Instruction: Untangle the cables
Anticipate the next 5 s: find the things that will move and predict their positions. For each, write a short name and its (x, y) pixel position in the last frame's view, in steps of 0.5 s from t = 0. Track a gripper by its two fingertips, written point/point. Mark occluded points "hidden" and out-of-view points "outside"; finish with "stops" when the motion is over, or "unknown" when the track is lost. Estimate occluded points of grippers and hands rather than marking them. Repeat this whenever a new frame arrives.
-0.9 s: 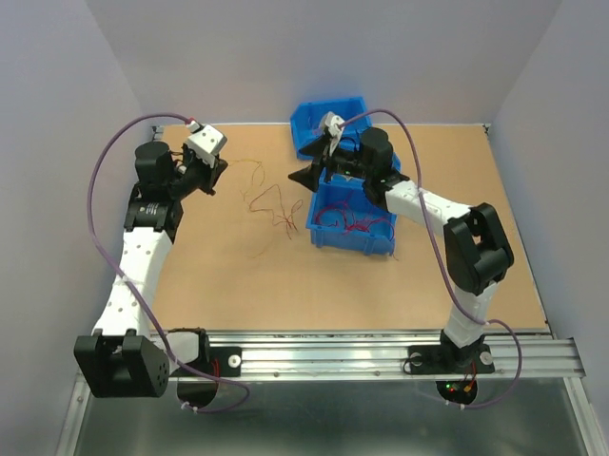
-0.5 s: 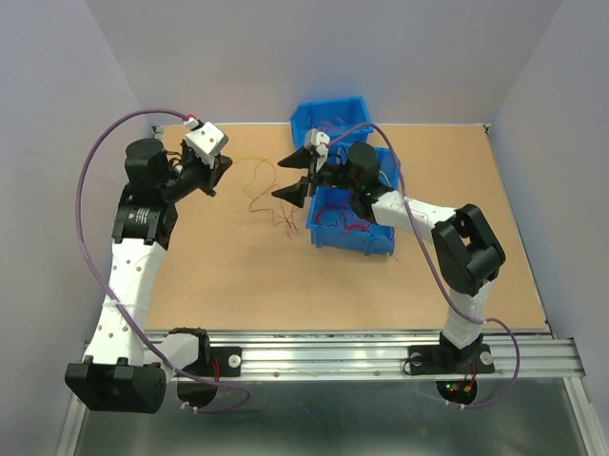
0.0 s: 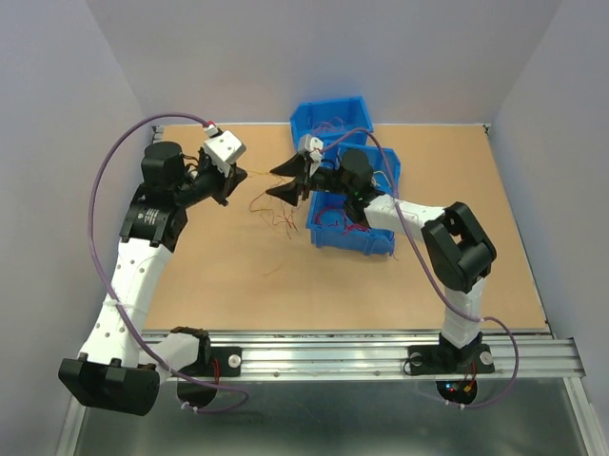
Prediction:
thin yellow cable: (270, 202) (272, 197) (310, 147) (341, 113) (345, 141) (343, 159) (349, 168) stops
robot's left gripper: (247, 173)/(247, 173) (240, 166)/(245, 170) (224, 165)/(253, 184) (233, 178)/(258, 200) (237, 178)/(260, 201) (240, 180)/(262, 204) (248, 191)/(267, 212) (253, 192)/(271, 212) (204, 181)/(229, 191) (197, 174)/(224, 183) (197, 174)/(223, 183)
robot's right gripper: (265, 189)/(269, 173) (271, 173)/(271, 173) (314, 99)/(314, 99) (357, 74)/(357, 74) (361, 132)/(361, 132) (350, 156)/(350, 156) (350, 177)/(361, 170) (344, 148)/(365, 133) (285, 215)/(299, 191) (273, 221)/(284, 202) (279, 217)/(279, 217)

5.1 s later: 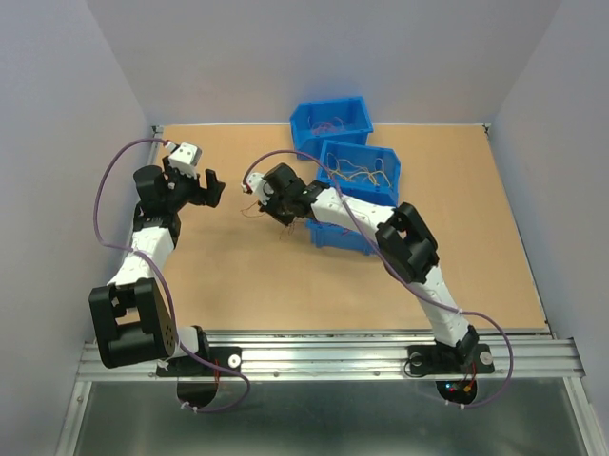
thin red cable: (273, 214) (268, 155) (335, 173) (344, 206) (349, 212) (349, 211) (349, 208) (350, 211) (351, 215) stops
robot's left gripper: (197, 174)/(223, 183) (182, 172)/(209, 178) (185, 170)/(212, 177) (187, 173)/(213, 181) (191, 172)/(217, 181) (192, 171)/(219, 181) (192, 171)/(219, 181) (192, 171)/(219, 181) (194, 171)/(220, 182) (199, 173)/(225, 184) (195, 172)/(224, 186)
robot's right gripper: (277, 218)/(277, 218) (274, 160)/(274, 160) (338, 181)/(338, 181) (339, 208)/(344, 203) (338, 188)/(360, 172) (340, 169)/(356, 163) (342, 175)/(352, 172) (347, 178)/(347, 178) (349, 186)/(349, 186) (354, 201)/(363, 198) (362, 209)/(390, 200)

